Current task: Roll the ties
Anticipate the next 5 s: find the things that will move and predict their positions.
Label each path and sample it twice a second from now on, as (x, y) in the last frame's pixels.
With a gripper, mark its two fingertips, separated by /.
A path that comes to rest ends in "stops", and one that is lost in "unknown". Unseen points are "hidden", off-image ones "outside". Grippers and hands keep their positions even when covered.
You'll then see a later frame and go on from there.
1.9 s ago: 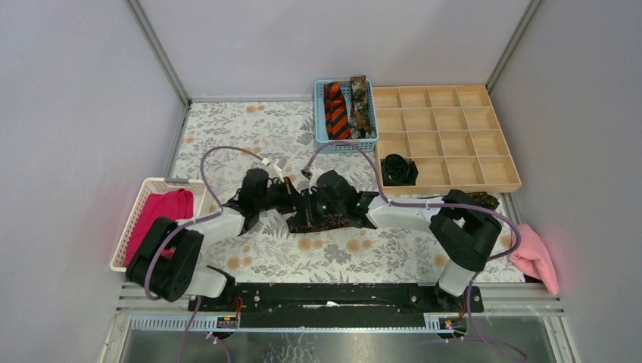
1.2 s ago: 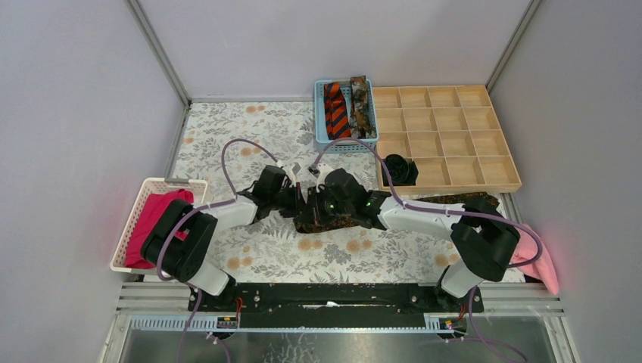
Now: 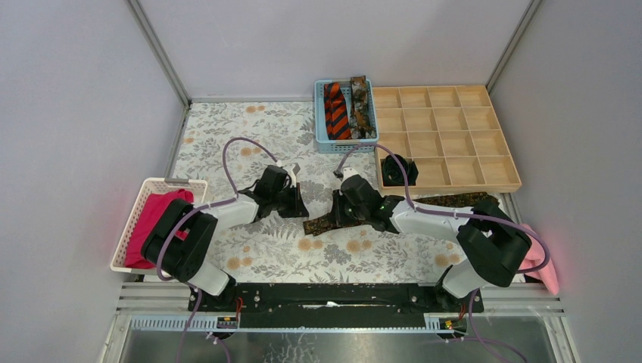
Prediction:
robot's left gripper: (309, 214)/(309, 214) (311, 214)/(311, 214) (309, 208)/(309, 208) (315, 201)/(315, 201) (314, 208)/(314, 208) (312, 211)/(312, 211) (310, 206)/(310, 206) (280, 175)/(285, 173) (257, 180)/(262, 178) stops
robot's right gripper: (330, 219)/(330, 218) (337, 225)/(341, 224) (333, 220)/(344, 217) (329, 244)/(329, 244) (319, 242)/(319, 242) (315, 231)/(315, 231) (321, 237)/(321, 236) (309, 229)/(325, 221) (300, 229)/(316, 220) (304, 224)/(319, 216) (310, 218)/(315, 216)

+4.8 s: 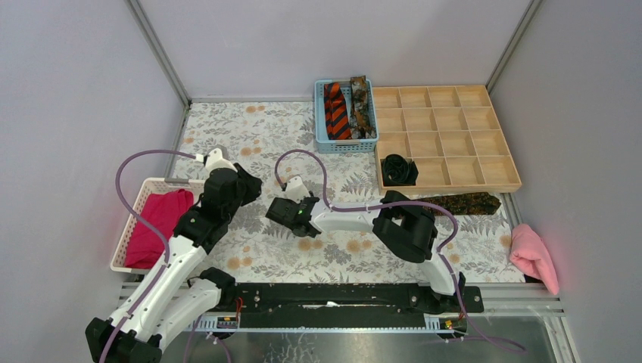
robot's left gripper: (255, 182)/(260, 180) (263, 184)/(264, 183) (290, 189)/(290, 189) (323, 206)/(323, 206) (338, 217)/(338, 217) (334, 227)/(334, 227) (336, 228)/(336, 228) (336, 230)/(336, 230) (338, 228)/(338, 228) (345, 210)/(345, 210) (339, 210)/(340, 210)
robot's right gripper: (310, 218)/(319, 215) (309, 222)/(312, 220) (309, 224)/(312, 224) (312, 231)/(315, 231) (321, 227)/(323, 227) (329, 227)/(331, 227) (334, 224)/(336, 224) (332, 225)/(334, 225) (333, 223)/(335, 223) (335, 213)/(337, 213) (338, 224)/(340, 225)

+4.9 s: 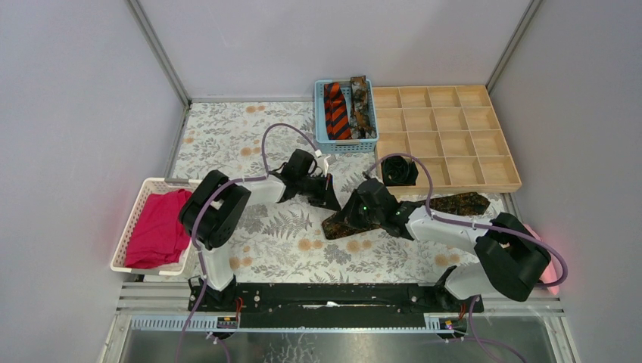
robot's left gripper: (341, 209)/(341, 209) (341, 214)/(341, 214) (341, 215)/(341, 215) (340, 216)/(340, 216) (340, 217)/(341, 217) (343, 210)/(343, 210) (342, 222)/(342, 222) (342, 223)/(342, 223) (328, 187)/(331, 187) (287, 172)/(287, 172) (277, 179)/(277, 179)
robot's right gripper: (335, 220)/(336, 220) (349, 223)/(350, 224) (355, 222)/(357, 224) (347, 216)/(360, 220) (353, 218)/(362, 219) (360, 241)/(360, 241) (351, 237)/(351, 237) (348, 230)/(348, 230) (353, 230)/(359, 229) (331, 227)/(349, 218) (326, 228)/(341, 218)

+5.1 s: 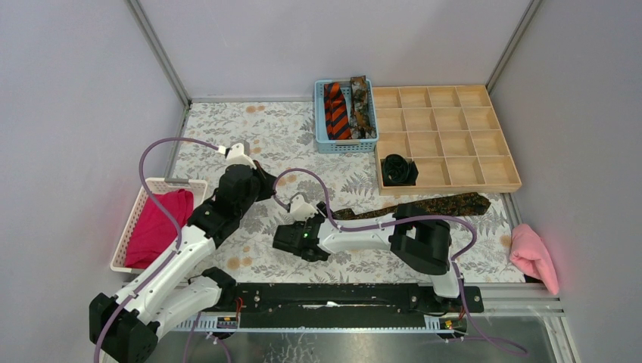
robot's left gripper: (276, 179)/(276, 179) (276, 179)/(276, 179) (274, 181)/(274, 181) (277, 182)/(277, 182) (295, 179)/(295, 179) (321, 187)/(321, 187) (341, 189)/(341, 189) (359, 206)/(359, 206) (361, 226)/(361, 226) (358, 231)/(358, 231) (363, 229)/(363, 229)
robot's right gripper: (325, 228)/(340, 218) (321, 230)/(337, 218) (324, 228)/(339, 217) (333, 223)/(340, 219) (334, 221)/(340, 219) (343, 227)/(349, 227) (344, 220)/(349, 222) (347, 226)/(351, 228) (353, 227)/(357, 228) (360, 225)/(364, 227) (372, 226)/(376, 228)

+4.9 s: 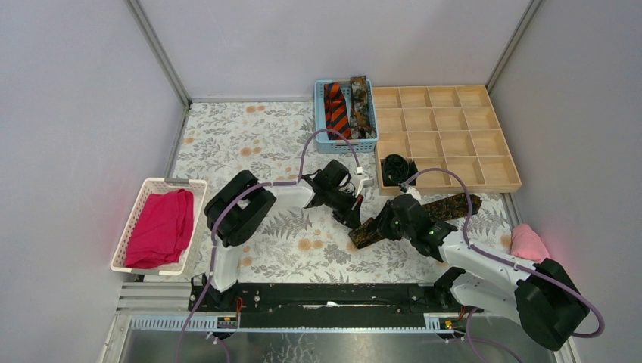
robot's left gripper: (361, 230)/(361, 230) (361, 229)/(361, 229) (363, 226)/(363, 226) (363, 223)/(363, 223) (365, 217)/(365, 217) (366, 220)/(366, 220) (366, 221)/(366, 221) (354, 186)/(354, 186) (293, 156)/(294, 156) (276, 172)/(277, 171) (276, 172)/(277, 172)
robot's right gripper: (369, 226)/(373, 228) (376, 227)/(383, 229) (373, 221)/(388, 225) (384, 225)/(387, 226) (384, 254)/(384, 254) (378, 244)/(378, 244) (373, 236)/(373, 236) (382, 238)/(383, 238) (362, 228)/(373, 224) (347, 231)/(363, 222) (350, 234)/(365, 224)

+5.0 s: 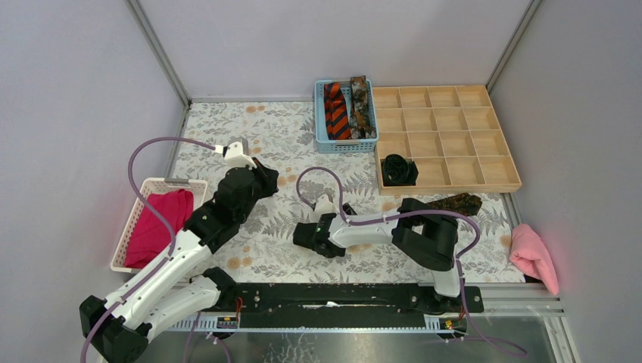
brown patterned tie: (417, 214) (419, 214) (417, 216) (409, 220) (399, 222) (395, 223) (396, 223) (398, 224) (399, 226) stops
robot's left gripper: (276, 173)/(277, 172) (277, 173)/(277, 173) (286, 174)/(286, 174) (310, 184)/(310, 184) (342, 193)/(342, 193) (352, 200)/(352, 200) (366, 221)/(366, 221) (368, 226)/(368, 226) stops
robot's right gripper: (351, 233)/(367, 223) (363, 228)/(374, 222) (357, 228)/(363, 225) (344, 229)/(351, 229) (347, 227)/(352, 228) (345, 224)/(349, 226) (353, 225)/(357, 227) (364, 223)/(367, 225) (373, 221)/(378, 224) (380, 223)/(391, 227) (383, 213)/(399, 217)

